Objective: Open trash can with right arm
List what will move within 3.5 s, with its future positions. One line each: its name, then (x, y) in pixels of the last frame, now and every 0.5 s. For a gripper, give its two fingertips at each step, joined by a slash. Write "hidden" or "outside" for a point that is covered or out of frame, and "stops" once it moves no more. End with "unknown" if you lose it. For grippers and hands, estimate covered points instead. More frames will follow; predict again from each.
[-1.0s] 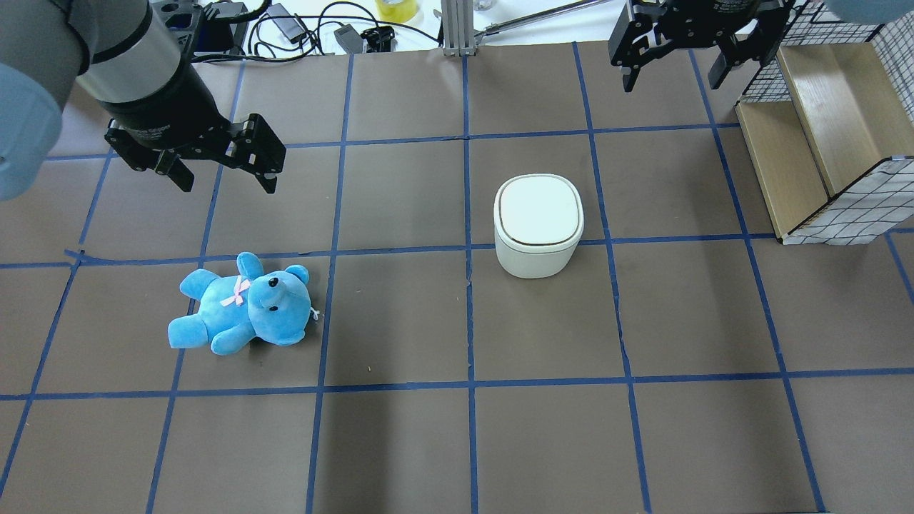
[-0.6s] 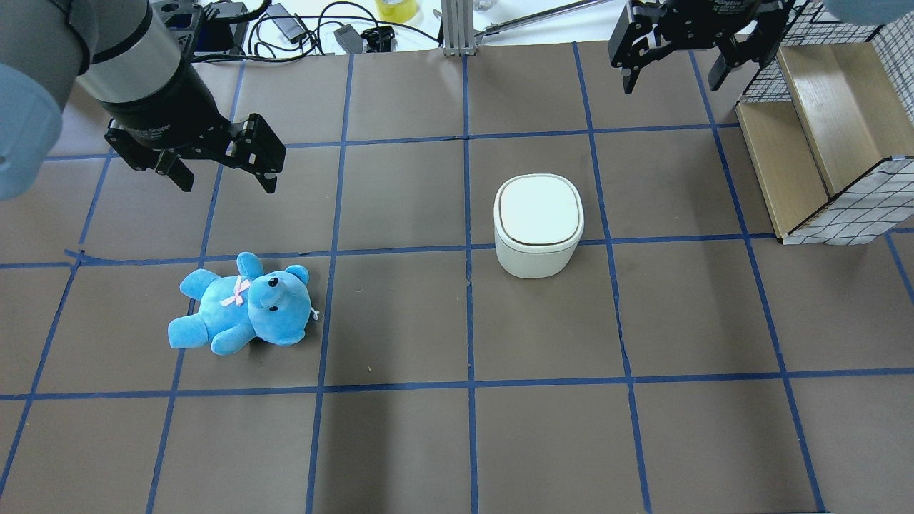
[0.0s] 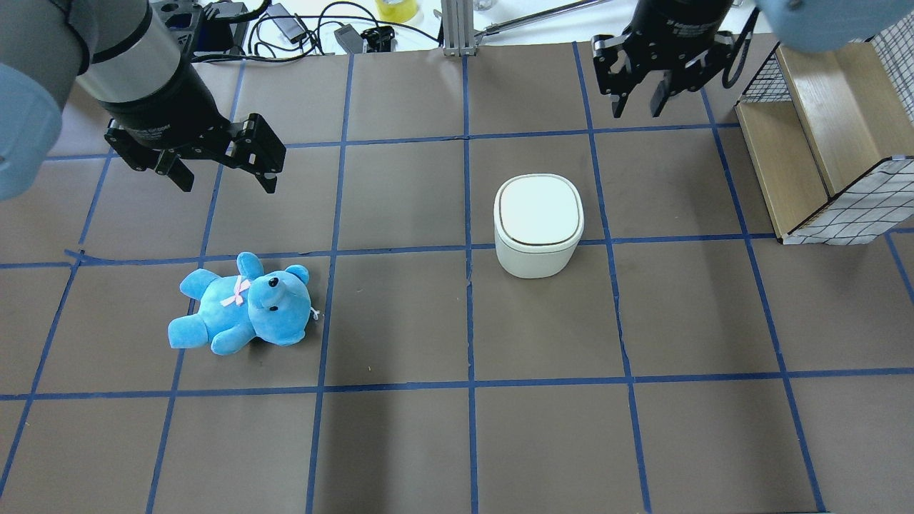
white trash can lid: (538, 208) (538, 208) (538, 208) (538, 209) (536, 206) (527, 198) stops
robot's right gripper: (611, 112)/(658, 111) (573, 173)/(574, 173) (569, 206)/(569, 206) (569, 211)/(569, 211) (565, 198)/(573, 198) (563, 124)/(620, 124) (611, 76)/(688, 72) (618, 75)/(695, 70)

